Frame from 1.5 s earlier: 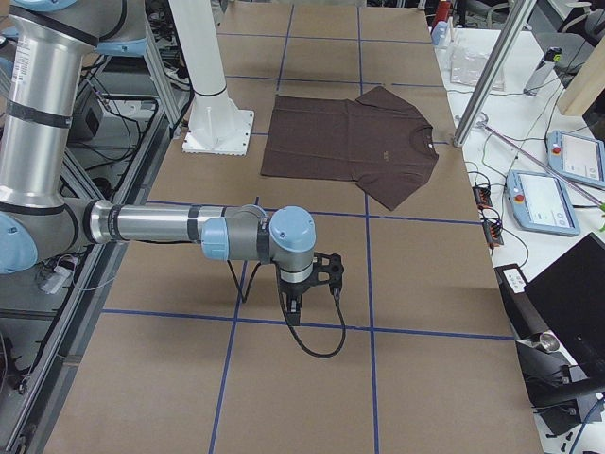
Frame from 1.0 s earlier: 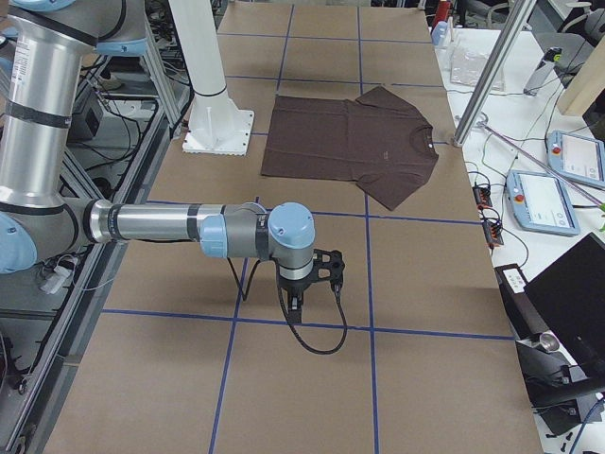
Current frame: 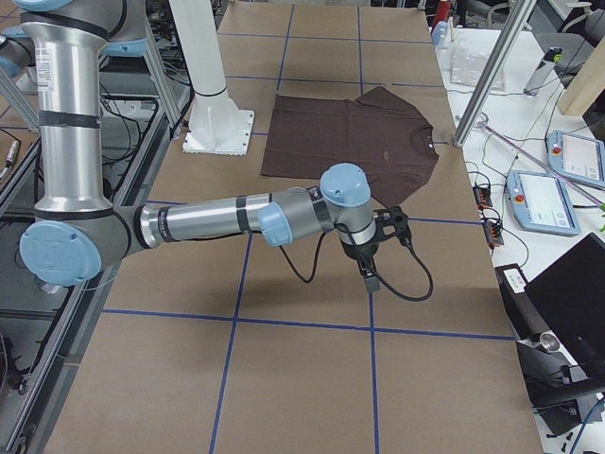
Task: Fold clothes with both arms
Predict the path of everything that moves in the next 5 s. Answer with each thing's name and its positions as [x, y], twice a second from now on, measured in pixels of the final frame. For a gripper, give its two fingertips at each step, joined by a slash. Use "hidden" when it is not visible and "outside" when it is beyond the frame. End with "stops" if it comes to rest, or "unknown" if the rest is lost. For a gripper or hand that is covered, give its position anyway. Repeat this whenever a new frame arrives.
robot's left gripper: outside outside outside/[375, 4] stops
robot's right gripper: [366, 255]/[376, 286] [414, 207]/[420, 235] [415, 176]/[415, 198] [403, 181]/[402, 195] [397, 193]/[396, 203] [395, 198]/[394, 208] [394, 201]/[393, 211] [394, 203]/[394, 209] [395, 202]/[395, 202] [398, 198]/[398, 198] [399, 197]/[400, 207]

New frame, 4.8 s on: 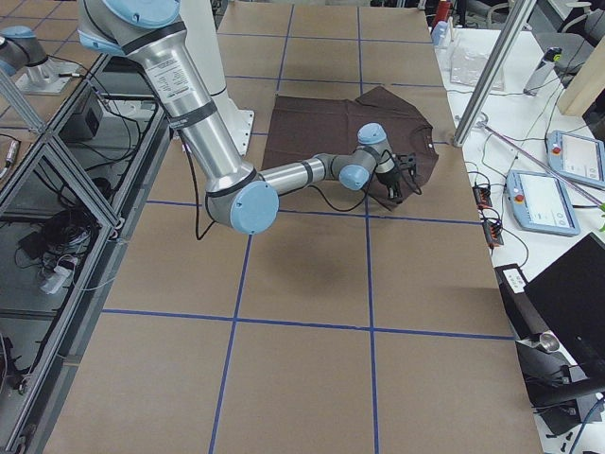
robot's left gripper: outside/[374, 7] outside/[375, 7] outside/[375, 7] outside/[375, 7] outside/[375, 7] outside/[375, 8] outside/[375, 8] outside/[375, 8] outside/[375, 8] [388, 17]/[379, 26] [390, 46]/[386, 54]
robot's right gripper: [399, 198]/[400, 203] [398, 197]/[399, 209] [395, 198]/[395, 210] [393, 201]/[393, 211] [393, 205]/[393, 206] [397, 192]/[397, 192] [402, 166]/[402, 167] [401, 156]/[401, 156] [399, 147]/[398, 154] [405, 135]/[404, 151] [409, 147]/[411, 167]

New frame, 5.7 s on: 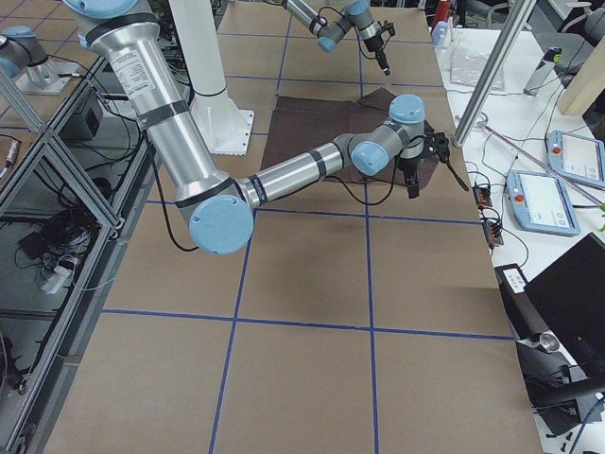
robot's left gripper: [387, 69]/[387, 75] [388, 79]/[389, 84] [387, 82]/[388, 88] [385, 85]/[386, 91] stops

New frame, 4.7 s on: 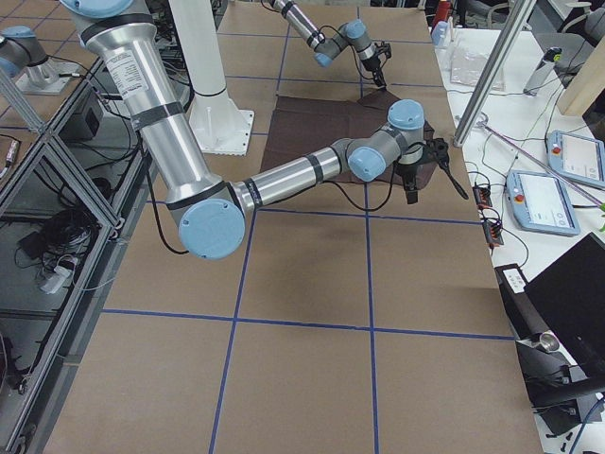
robot's left gripper: [384, 87]/[384, 91] [384, 87]/[384, 91] [384, 88]/[383, 92] [383, 88]/[383, 91] [384, 91]/[384, 91] [386, 93]/[386, 93] [382, 106]/[382, 106] [383, 105]/[383, 110] [370, 90]/[367, 100] [337, 90]/[333, 98] [303, 93]/[301, 99]
robot's right gripper: [405, 179]/[410, 202] [405, 179]/[410, 203] [405, 179]/[410, 203] [405, 179]/[410, 203] [405, 180]/[410, 203] [405, 179]/[410, 203] [405, 178]/[410, 202] [404, 174]/[408, 198] [373, 159]/[373, 182] [312, 150]/[308, 171] [277, 147]/[270, 167]

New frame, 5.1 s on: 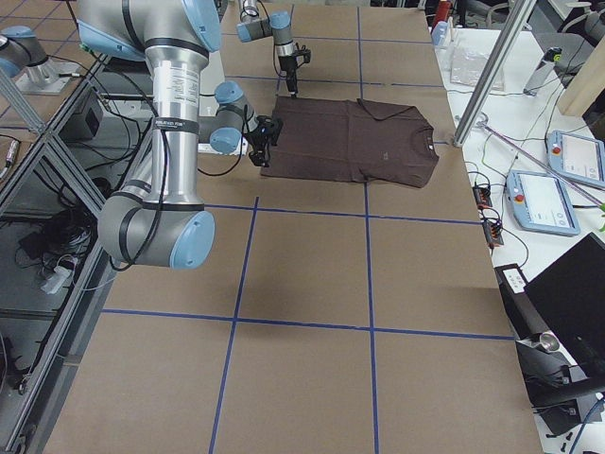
robot's left gripper: [297, 94]/[296, 100] [286, 97]/[286, 101] stops
robot's right gripper: [275, 147]/[268, 166] [274, 146]/[266, 166] [273, 146]/[266, 166] [273, 147]/[266, 166] [273, 147]/[266, 166] [273, 147]/[266, 166] [273, 147]/[265, 166] [274, 154]/[267, 168] [273, 161]/[267, 174] [270, 165]/[264, 177] [265, 168]/[260, 178]

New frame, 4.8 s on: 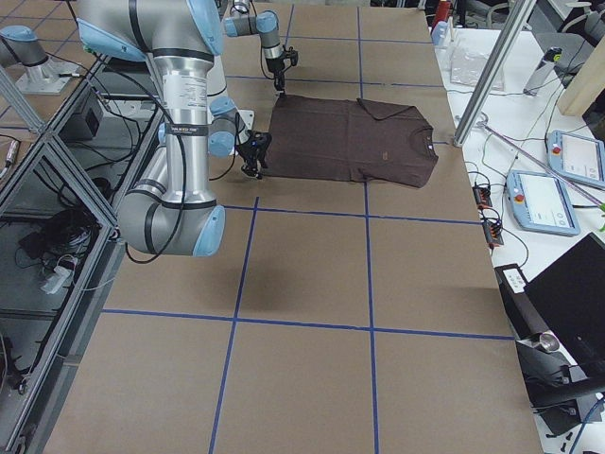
dark brown T-shirt: [350, 141] [350, 141] [350, 140] [345, 138] [336, 134] [327, 131] [333, 132] [339, 134] [345, 135] stops
robot's left gripper: [283, 98]/[283, 98] [283, 98]/[283, 98] [284, 98]/[284, 98] [282, 87]/[282, 87] [267, 50]/[267, 50] [288, 55]/[287, 55] [333, 65]/[333, 65] [356, 76]/[356, 76] [367, 91]/[367, 91] stops
robot's right gripper: [266, 168]/[260, 178] [264, 169]/[261, 176] [263, 172]/[262, 172] [262, 155]/[262, 156] [251, 126]/[251, 127] [269, 122]/[268, 122] [314, 132]/[313, 132] [347, 148]/[347, 148] [366, 162]/[366, 163] [369, 169]/[369, 169] [370, 167]/[368, 171]

